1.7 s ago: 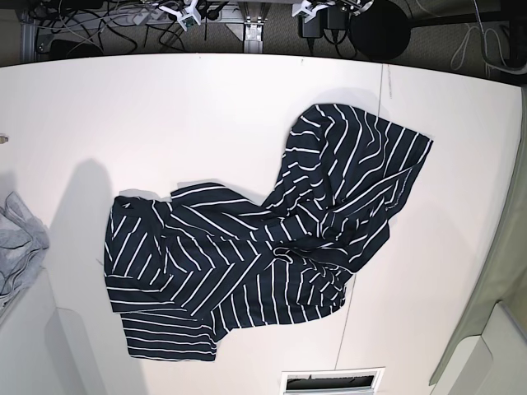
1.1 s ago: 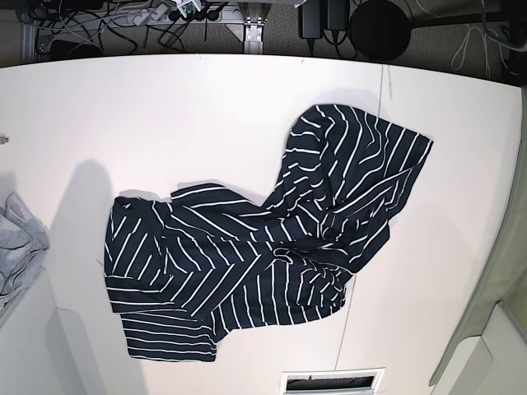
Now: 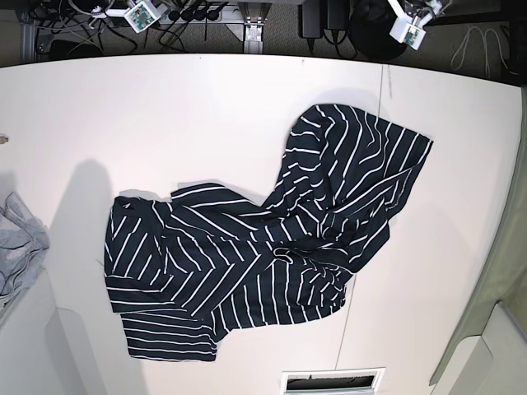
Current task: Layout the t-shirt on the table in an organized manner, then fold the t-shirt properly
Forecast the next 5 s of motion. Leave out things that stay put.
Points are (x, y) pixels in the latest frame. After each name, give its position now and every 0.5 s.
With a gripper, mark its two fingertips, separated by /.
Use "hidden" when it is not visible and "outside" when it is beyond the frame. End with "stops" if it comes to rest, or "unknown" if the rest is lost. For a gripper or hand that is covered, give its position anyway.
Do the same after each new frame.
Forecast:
navy striped t-shirt: (263, 240) (263, 239) (262, 238) (261, 238) (261, 241) (244, 223) (217, 191) (217, 191) (217, 191) (219, 191) (223, 186)
robot's left gripper: (367, 27)/(350, 19) (424, 129)/(398, 116) (402, 177)/(379, 167) (394, 184)/(373, 175) (392, 187)/(391, 187) (383, 181)/(382, 180) (382, 182)/(369, 174) (382, 182)/(369, 174) (384, 181)/(366, 170) (371, 173)/(362, 168) (381, 170)/(372, 165)
robot's right gripper: (182, 8)/(162, 23) (174, 165)/(150, 178) (192, 258)/(160, 265) (182, 243)/(151, 247) (170, 274)/(168, 275) (160, 210)/(157, 211) (173, 119)/(144, 134) (211, 144)/(178, 160) (159, 170)/(127, 177) (179, 148)/(177, 149) (257, 88)/(252, 91)

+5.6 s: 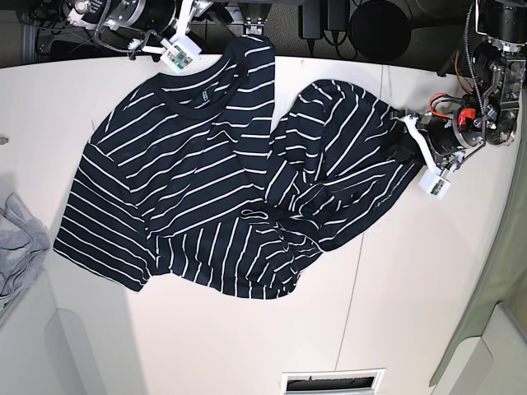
navy striped t-shirt: (230, 175) (231, 175) (238, 176) (269, 179) (300, 182) (272, 231) (257, 246) (245, 258) (250, 257) (254, 256) (251, 247)
robot's left gripper: (391, 156)/(375, 147) (403, 165)/(383, 153) (399, 166)/(398, 166) (469, 226)/(469, 225) outside (476, 324)/(475, 324) (419, 306)/(399, 302) (400, 227)/(382, 221) (393, 245)/(368, 238) (362, 257)/(362, 257) (432, 323)/(431, 323)
robot's right gripper: (233, 26)/(210, 47) (251, 56)/(228, 82) (242, 93)/(240, 95) (255, 104)/(252, 108) (196, 168)/(192, 172) (107, 290)/(104, 291) (114, 302)/(76, 307) (131, 186)/(95, 193) (158, 195)/(124, 200) (149, 203)/(148, 204) (144, 232)/(141, 233)

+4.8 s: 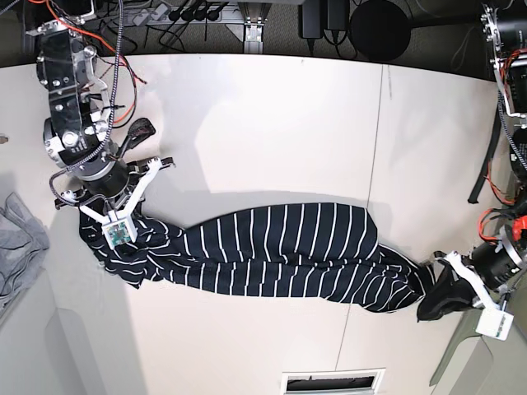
navy striped t-shirt: (257, 255) (243, 235) (249, 225) (249, 208) (249, 207) (247, 204) (202, 203) (175, 203) stops
robot's left gripper: (413, 316)/(412, 316) (424, 288)/(423, 287) (389, 217)/(387, 216) (384, 181)/(369, 170) (317, 167)/(291, 151) (269, 155)/(246, 139) (242, 129)/(221, 109) (235, 122)/(214, 101) (210, 127)/(186, 109) (222, 129)/(198, 115) (235, 138)/(211, 124)
robot's right gripper: (140, 224)/(138, 224) (104, 269)/(102, 269) (254, 191)/(238, 203) (179, 247)/(146, 256) (121, 207)/(97, 205) (122, 202)/(122, 202) (42, 286)/(42, 286) (72, 250)/(46, 247) (136, 178)/(111, 176) (124, 170)/(97, 170) (124, 171)/(98, 170)

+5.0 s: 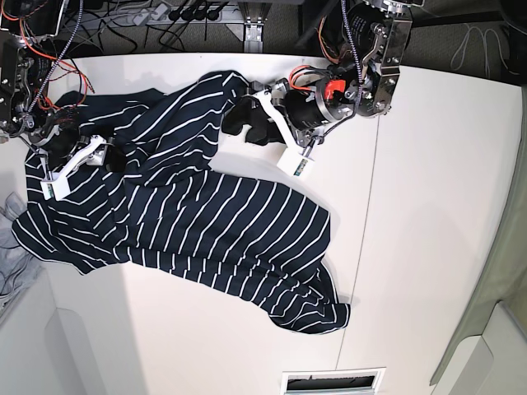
navy striped t-shirt: (175, 203) (176, 204) (182, 201) (189, 193) (189, 193) (189, 193) (188, 195) (190, 200) (194, 196) stops
robot's left gripper: (238, 139)/(214, 126) (214, 124)/(213, 124) (275, 156)/(274, 155) (229, 147)/(211, 129) (274, 188)/(250, 172) (278, 118)/(259, 105) (241, 91)/(240, 90) (324, 166)/(322, 165) (323, 132)/(316, 126) (337, 141)/(318, 126) (337, 205)/(318, 193)
robot's right gripper: (123, 171)/(98, 170) (124, 171)/(98, 170) (124, 171)/(98, 170) (125, 172)/(100, 170) (125, 172)/(100, 170) (125, 172)/(100, 171) (125, 172)/(100, 171) (126, 173)/(101, 171) (125, 172)/(100, 171) (121, 175)/(96, 173) (79, 152)/(54, 148)

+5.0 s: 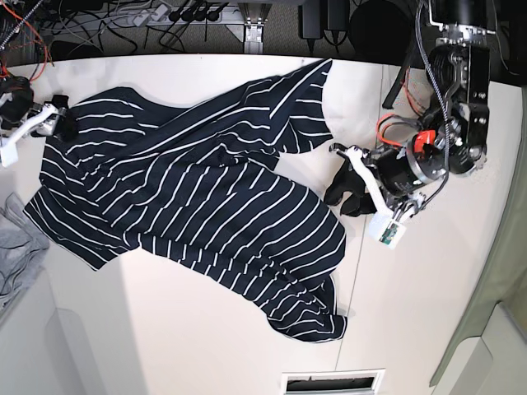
navy striped t-shirt: (194, 195) (194, 195) (198, 194) (224, 193) (229, 192) (228, 192) (228, 191) (223, 187) (211, 176) stops
robot's left gripper: (335, 209)/(316, 197) (318, 252)/(297, 243) (321, 245)/(316, 243) (371, 244)/(369, 243) (358, 242)/(356, 241) (368, 264)/(358, 259) (365, 238)/(355, 233) (369, 238)/(359, 233) (370, 236)/(360, 231) (367, 213)/(357, 208) (343, 215)/(333, 210)
robot's right gripper: (74, 146)/(50, 142) (77, 107)/(55, 99) (122, 119)/(103, 115) (80, 141)/(79, 141) (79, 153)/(62, 150) (80, 94)/(64, 91) (147, 113)/(129, 112) (140, 106)/(137, 106) (100, 110)/(96, 110) (68, 123)/(53, 120) (78, 125)/(73, 124)

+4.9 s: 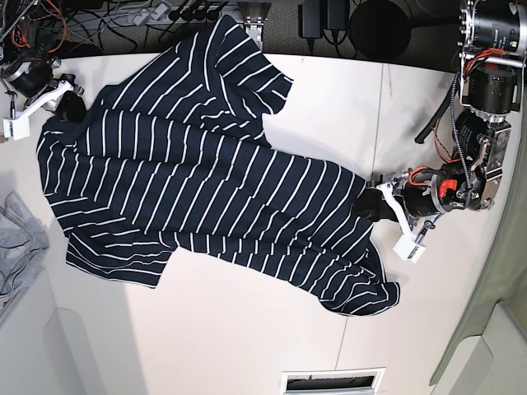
navy striped t-shirt: (208, 176) (207, 175) (226, 178) (218, 173) (218, 173) (220, 175) (212, 179) (201, 182) (209, 188) (217, 195) (216, 189)
robot's left gripper: (356, 216)/(346, 211) (333, 209)/(332, 208) (357, 203)/(355, 202) (365, 221)/(354, 216) (402, 199)/(381, 191) (350, 194)/(348, 193) (402, 214)/(400, 213) (391, 234)/(388, 232) (393, 237)/(391, 235) (394, 235)/(392, 233) (403, 225)/(395, 220)
robot's right gripper: (79, 124)/(72, 122) (71, 126)/(71, 126) (41, 140)/(41, 140) (64, 118)/(54, 116) (74, 103)/(55, 102) (128, 110)/(122, 110) (53, 122)/(52, 122) (52, 134)/(37, 135) (121, 120)/(104, 128) (220, 100)/(199, 113) (147, 99)/(146, 100)

